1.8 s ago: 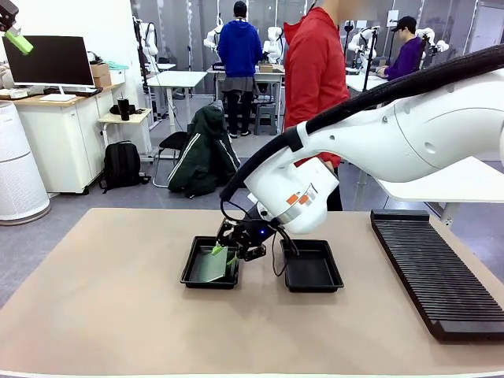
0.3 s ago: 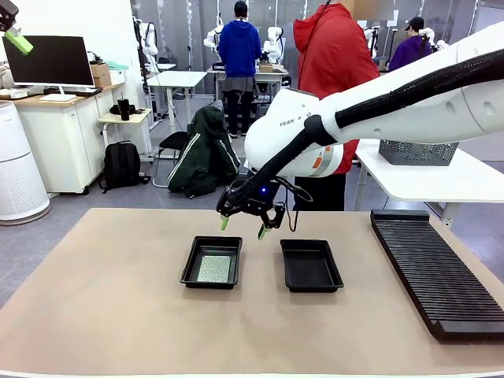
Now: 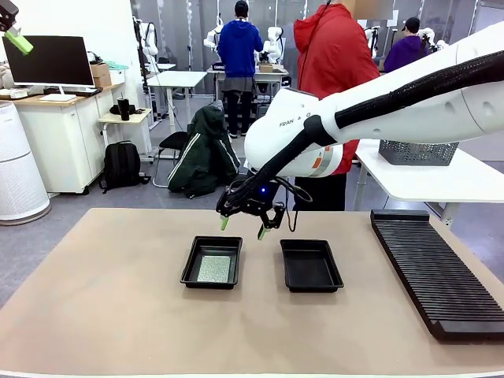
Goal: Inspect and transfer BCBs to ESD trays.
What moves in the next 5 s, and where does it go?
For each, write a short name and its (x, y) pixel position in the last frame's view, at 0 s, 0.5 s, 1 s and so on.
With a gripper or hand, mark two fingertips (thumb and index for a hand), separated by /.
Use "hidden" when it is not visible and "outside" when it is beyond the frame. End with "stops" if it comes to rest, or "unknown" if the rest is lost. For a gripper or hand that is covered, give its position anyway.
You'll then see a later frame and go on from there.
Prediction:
robot's left gripper: (30, 54)/outside (30, 54)/outside (30, 54)/outside (30, 54)/outside (34, 55)/outside (83, 80)/(46, 102) (140, 137)/(102, 152) (172, 178)/(134, 188) (190, 204)/(155, 209) (203, 217)/(170, 221) (207, 229)/(174, 232)
robot's right gripper: (258, 236)/(224, 226) (257, 237)/(224, 226) (257, 237)/(224, 226) (257, 237)/(224, 226) (258, 235)/(224, 225) (276, 220)/(242, 206) (294, 212)/(261, 195) (299, 203)/(269, 182) (298, 200)/(268, 176) (304, 204)/(274, 179) (317, 208)/(287, 183)

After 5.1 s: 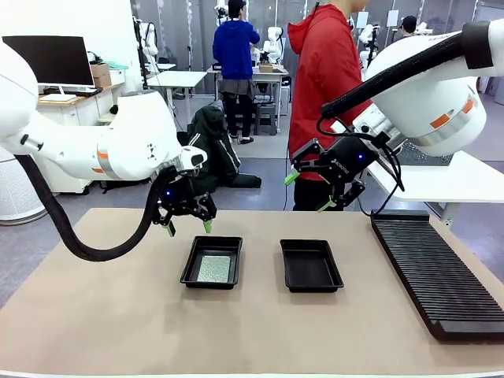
robot's left gripper: (208, 232)/(175, 234) (208, 244)/(176, 245) (208, 256)/(176, 256) (205, 261)/(180, 260) (200, 263)/(184, 262) (195, 263)/(188, 262) (194, 263)/(193, 263) (194, 261)/(193, 261) (192, 252)/(191, 252) (191, 252)/(190, 252) (188, 251)/(187, 251)

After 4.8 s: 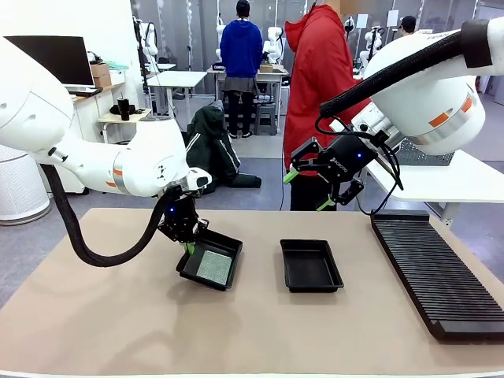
black plastic tray: (209, 259) (196, 252) (165, 248) (121, 251) (95, 257) (91, 266) (91, 270) stops
green circuit board: (214, 267) (202, 260) (172, 256) (128, 259) (103, 265) (98, 273) (99, 277) stops
green circuit board: hidden hidden hidden (421, 158) (438, 201) (445, 250) (443, 264) stops
hand on the left: outside outside (310, 150)/(308, 158) (296, 163)/(293, 171) (285, 177)/(287, 185) (279, 182)/(283, 189) (271, 185)/(274, 191) (265, 189)/(267, 195) (259, 194)/(260, 198) (247, 199)/(246, 204) (274, 203)/(271, 207)
hand on the right: outside outside outside outside (450, 214)/(455, 220) (447, 233)/(452, 240) (434, 232)/(439, 239) (416, 208)/(422, 214) (398, 184)/(404, 190) outside outside
robot's left gripper: (191, 252)/(190, 252) (179, 248)/(178, 248) (152, 244)/(151, 244) (102, 249)/(101, 250) (75, 257)/(74, 257) (72, 265)/(71, 265) (73, 271)/(72, 272) (76, 269)/(68, 272) (73, 264)/(55, 270) (65, 247)/(35, 255) (59, 235)/(27, 241)

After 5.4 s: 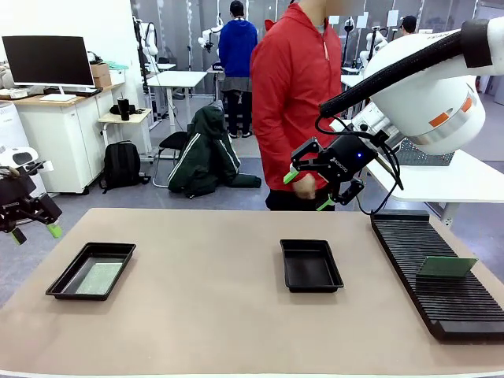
hand on the left: (313, 194)/(310, 199) outside outside outside (414, 142)/(417, 147) (421, 133)/(425, 137) (424, 114)/(427, 118) (413, 103)/(411, 109) (405, 107)/(404, 113) (397, 110)/(397, 117) (394, 110)/(394, 116)
robot's right gripper: (316, 207)/(286, 181) (316, 207)/(286, 181) (316, 207)/(286, 181) (342, 202)/(311, 177) (441, 182)/(403, 163) (493, 147)/(470, 143) outside outside outside outside outside

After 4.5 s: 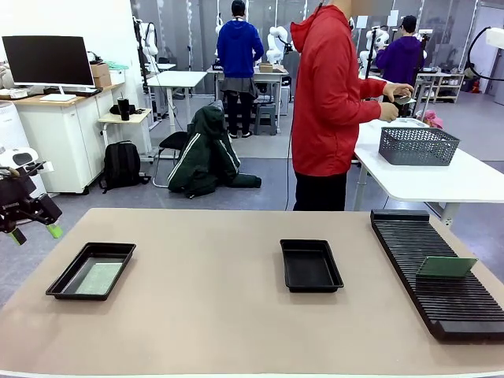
hand on the left: (397, 110)/(397, 117) (394, 110)/(394, 116) (393, 108)/(393, 114) (393, 103)/(393, 109) (397, 104)/(398, 109) (406, 100)/(408, 106) (408, 100)/(409, 105) (408, 100)/(409, 106) (408, 100)/(409, 106) (413, 104)/(414, 111) (413, 105)/(415, 111)
hand on the right: (394, 100)/(410, 95) (393, 100)/(410, 95) (393, 101)/(410, 97) (394, 102)/(409, 100) (395, 104)/(402, 106) (397, 99)/(406, 98) (398, 99)/(406, 98) (398, 99)/(406, 98) (398, 99)/(406, 98) outside outside
robot's right gripper: outside outside (491, 154)/outside (473, 180)/(496, 207) (461, 205)/(483, 234) (454, 226)/(477, 255) (449, 240)/(469, 269) (447, 246)/(465, 275) (448, 249)/(465, 278) (449, 252)/(465, 279) (448, 255)/(461, 278)

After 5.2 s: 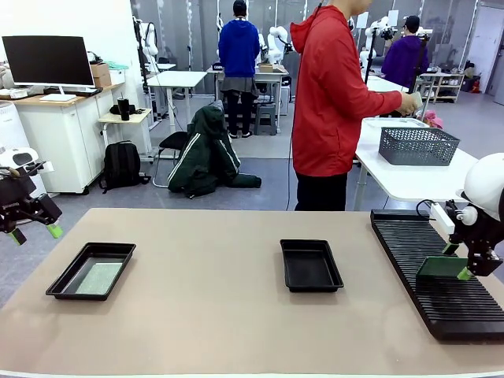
green circuit board: (446, 267) (446, 267) (446, 267) (446, 267) (445, 267) (445, 266) (450, 264) (466, 246) (488, 196) (499, 157) (500, 134)
green circuit board: (414, 101) (413, 101) (416, 106) (414, 107) (401, 100) (395, 100) hidden hidden hidden hidden hidden
hand on the left: (414, 98)/(418, 103) (413, 100)/(417, 104) (416, 107)/(420, 109) (414, 105)/(418, 108) (399, 99)/(404, 106) (381, 100)/(385, 108) (364, 128)/(366, 137) (350, 158)/(348, 167) (333, 173)/(331, 180) (328, 182)/(325, 187) (332, 188)/(329, 193)
hand on the right: outside outside outside (380, 102)/(387, 103) (383, 99)/(390, 97) (389, 101)/(398, 97) (393, 118)/(401, 118) (395, 127)/(400, 129) (369, 119)/(373, 122) outside outside
robot's right gripper: (447, 255)/(460, 277) (446, 259)/(456, 277) (448, 263)/(456, 276) (449, 263)/(454, 272) (450, 265)/(453, 269) (451, 264)/(451, 264) (451, 261)/(451, 262) (472, 240)/(473, 240) (498, 194)/(498, 194) outside outside

